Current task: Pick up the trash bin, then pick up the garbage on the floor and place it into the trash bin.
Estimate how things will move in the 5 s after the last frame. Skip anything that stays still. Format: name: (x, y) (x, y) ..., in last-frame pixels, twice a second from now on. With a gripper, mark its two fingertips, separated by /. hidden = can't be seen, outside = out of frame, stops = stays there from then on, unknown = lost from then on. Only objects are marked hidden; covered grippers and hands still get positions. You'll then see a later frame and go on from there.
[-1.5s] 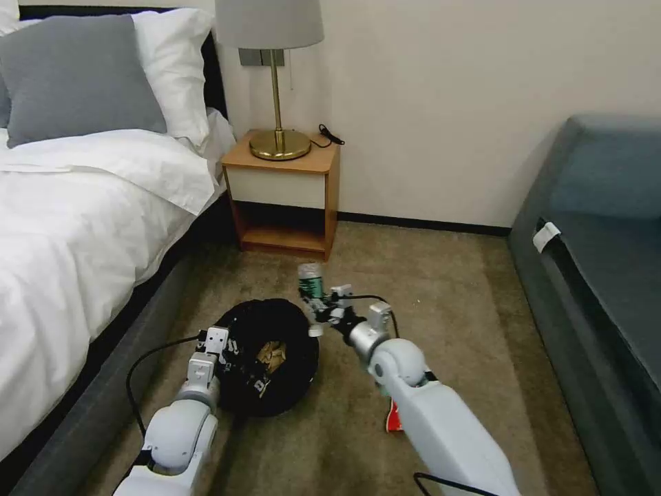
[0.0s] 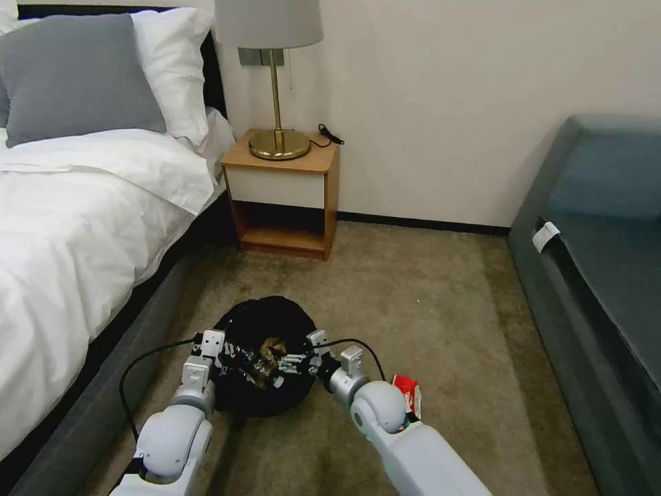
black lined trash bin: (263, 357) (265, 354) (266, 354) (265, 355) (264, 357) (265, 357) (264, 358) (267, 361) (273, 364) stops
red snack wrapper: (404, 404) (404, 404) (404, 404) (404, 404) (406, 404) (402, 407) (398, 386) (365, 344) (323, 300) (298, 337) (292, 362)
robot's right gripper: (306, 334)/(274, 349) (373, 335)/(341, 349) (437, 375)/(406, 386) (432, 393)/(401, 403) (424, 404)/(403, 411) (414, 410)/(409, 411) (409, 399)/(409, 400) (384, 335)/(384, 335) (330, 308)/(330, 308) (306, 332)/(306, 332) (310, 368)/(300, 373)

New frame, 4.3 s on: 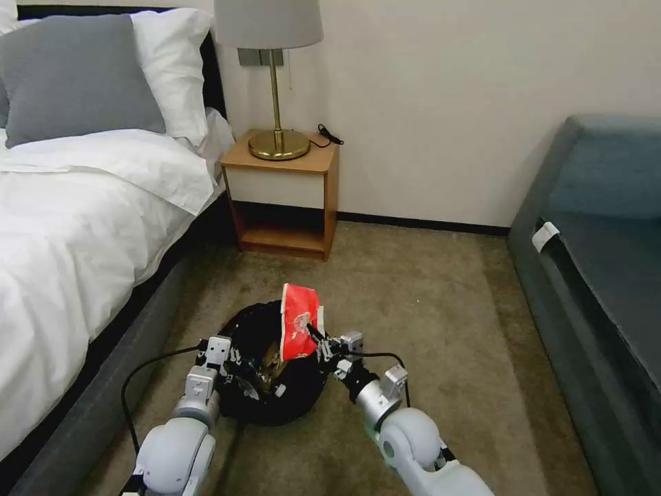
black lined trash bin: (273, 364) (276, 363) (277, 364) (277, 364) (277, 366) (283, 351) (281, 340) (278, 328) (279, 324) (285, 330) (288, 328)
clear plastic bottle with green label: (257, 376) (260, 376) (261, 377) (261, 377) (261, 379) (270, 367) (270, 355) (271, 343) (274, 337) (279, 339) (282, 337)
red snack wrapper: (301, 322) (295, 360) (288, 367) (288, 367) (288, 369) (299, 354) (292, 343) (286, 331) (284, 327) (290, 332) (291, 331)
robot's left gripper: (233, 337)/(233, 337) (235, 337)/(236, 337) (237, 338)/(238, 338) (236, 338)/(237, 338) (237, 339)/(237, 340) (239, 330)/(240, 330) (239, 319)/(239, 319) (237, 322)/(237, 322) (238, 333)/(240, 332) (234, 341)/(249, 329) (199, 326)/(240, 313)
robot's right gripper: (311, 327)/(311, 327) (307, 362)/(305, 363) (317, 357)/(297, 367) (359, 333)/(325, 339) (413, 344)/(381, 333) (436, 352)/(404, 338) (443, 351)/(410, 338) (444, 353)/(412, 340) (444, 354)/(412, 340) (452, 358)/(419, 344) (450, 364)/(416, 351)

